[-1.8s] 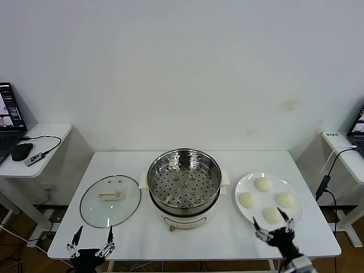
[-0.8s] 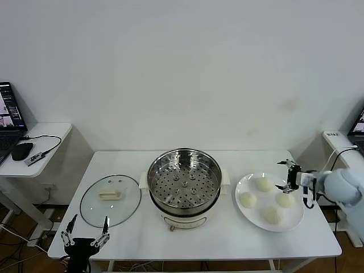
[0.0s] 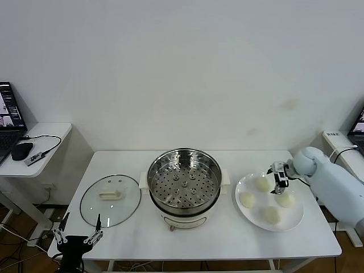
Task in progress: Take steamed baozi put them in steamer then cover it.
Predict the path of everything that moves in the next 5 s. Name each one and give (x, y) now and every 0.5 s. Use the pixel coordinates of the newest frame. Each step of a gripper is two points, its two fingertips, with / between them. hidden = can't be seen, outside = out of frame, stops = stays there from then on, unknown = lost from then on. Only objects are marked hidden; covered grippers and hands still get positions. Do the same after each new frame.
white baozi: (263, 184) (263, 184) (264, 180) (253, 169) (220, 158) (193, 156) (182, 164) stops
robot's left gripper: (72, 211)/(101, 213) (70, 211)/(100, 213) (71, 210)/(101, 212) (75, 208)/(105, 210) (74, 205)/(104, 207) (73, 203)/(103, 206) (72, 203)/(102, 205) (73, 202)/(103, 204) (72, 200)/(102, 202) (75, 196)/(106, 200) (72, 196)/(102, 200)
robot's right gripper: (267, 174)/(270, 192) (264, 177)/(267, 193) (265, 177)/(267, 188) (262, 153)/(264, 165) (221, 135)/(225, 148) (185, 155)/(194, 166) (176, 161)/(188, 168) (174, 161)/(191, 169) (186, 146)/(203, 160) (236, 154)/(246, 175) (255, 179)/(262, 200)

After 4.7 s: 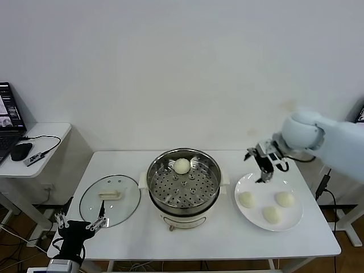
white baozi: (247, 200) (247, 200) (247, 200) (248, 199) (249, 189) (244, 167) (208, 171) (173, 175) (164, 178) (163, 180) (162, 181)
robot's right gripper: (248, 165)/(257, 186) (256, 187)/(263, 207) (250, 190)/(255, 210) (246, 192)/(250, 207) (251, 186)/(254, 198) (242, 152)/(245, 166) (194, 152)/(195, 167) (169, 169)/(170, 183) (164, 172)/(165, 190) (187, 156)/(191, 177) (250, 170)/(257, 192)

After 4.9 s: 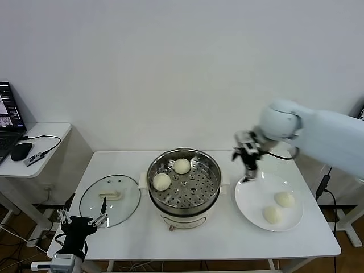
white baozi: (272, 215) (272, 215) (272, 215) (272, 214) (274, 208) (265, 183) (228, 155) (199, 175) (181, 191) (181, 196) (181, 197)
robot's left gripper: (76, 192)/(106, 196) (78, 195)/(108, 199) (76, 196)/(106, 200) (75, 196)/(105, 200) (75, 196)/(105, 200) (76, 194)/(106, 198) (73, 195)/(103, 198) (68, 195)/(98, 198) stops
robot's right gripper: (239, 165)/(246, 186) (274, 195)/(282, 216) (277, 204)/(284, 225) (273, 207)/(278, 225) (272, 206)/(275, 220) (271, 176)/(274, 190) (224, 149)/(229, 164) (187, 173)/(197, 185) (175, 189)/(188, 198) (176, 193)/(193, 201) (181, 171)/(200, 184)

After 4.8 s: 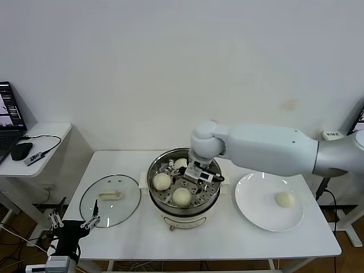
white baozi: (285, 200) (285, 200) (285, 200) (285, 200) (285, 200) (285, 199) (275, 191) (251, 171) (227, 151) (213, 165) (198, 179)
robot's left gripper: (67, 196)/(98, 198) (69, 193)/(99, 197) (76, 192)/(105, 196) (74, 193)/(104, 197) (71, 195)/(101, 199) (72, 195)/(101, 199) (71, 194)/(101, 198) (73, 192)/(103, 196) (72, 192)/(102, 197) stops
robot's right gripper: (175, 184)/(196, 195) (202, 152)/(217, 170) (260, 158)/(267, 179) (284, 181)/(290, 201) (284, 189)/(288, 207) (282, 191)/(285, 207) (286, 189)/(289, 202) (271, 160)/(274, 175) (223, 146)/(225, 162) (198, 167)/(200, 183) (199, 174)/(200, 189)

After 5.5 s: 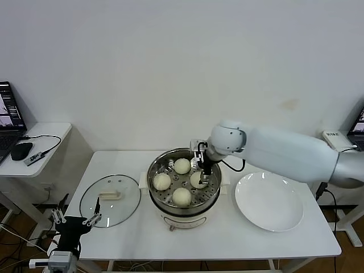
glass lid with cream handle: (110, 201) (110, 201) (110, 201) (110, 201) (110, 201) (110, 201) (110, 201) (110, 201) (110, 201) (104, 199) (86, 194)
robot's left gripper: (70, 192)/(100, 196) (73, 192)/(102, 196) (76, 194)/(105, 197) (75, 189)/(100, 198) (99, 192)/(109, 206) (104, 185)/(108, 198) (105, 179)/(108, 192) (107, 173)/(110, 187) (108, 179)/(110, 186) (106, 182)/(107, 183) (89, 173)/(89, 175)
robot's right gripper: (198, 164)/(200, 184) (202, 148)/(196, 170) (225, 135)/(207, 151) (277, 174)/(254, 178) (295, 202)/(272, 202) (298, 214)/(274, 213) (297, 218)/(273, 217) (293, 219)/(270, 218) (292, 220)/(269, 218) (289, 219)/(266, 218) (285, 216)/(262, 217)

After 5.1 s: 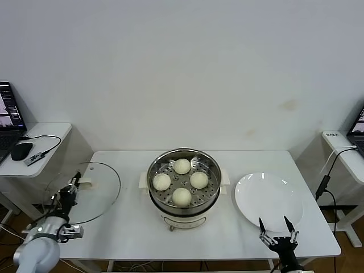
glass lid with cream handle: (82, 193) (101, 180) (138, 176) (168, 172) (179, 175) (186, 177) stops
robot's left gripper: (83, 172)/(84, 173) (96, 157)/(97, 159) (135, 153)/(136, 155) (164, 148)/(164, 150) (186, 153)/(186, 154) (185, 156)/(185, 157) (185, 155)/(185, 157) (186, 154)/(186, 162) (175, 158)/(180, 175) (130, 177)/(153, 191) (100, 211)/(127, 213)
robot's right gripper: (284, 216)/(261, 217) (283, 216)/(259, 217) (280, 217)/(257, 220) (274, 220)/(252, 223) (275, 221)/(252, 224) (273, 222)/(251, 225) (271, 222)/(249, 226) (270, 222)/(248, 226) (270, 224)/(248, 228) (268, 224)/(246, 229) (271, 228)/(248, 233)

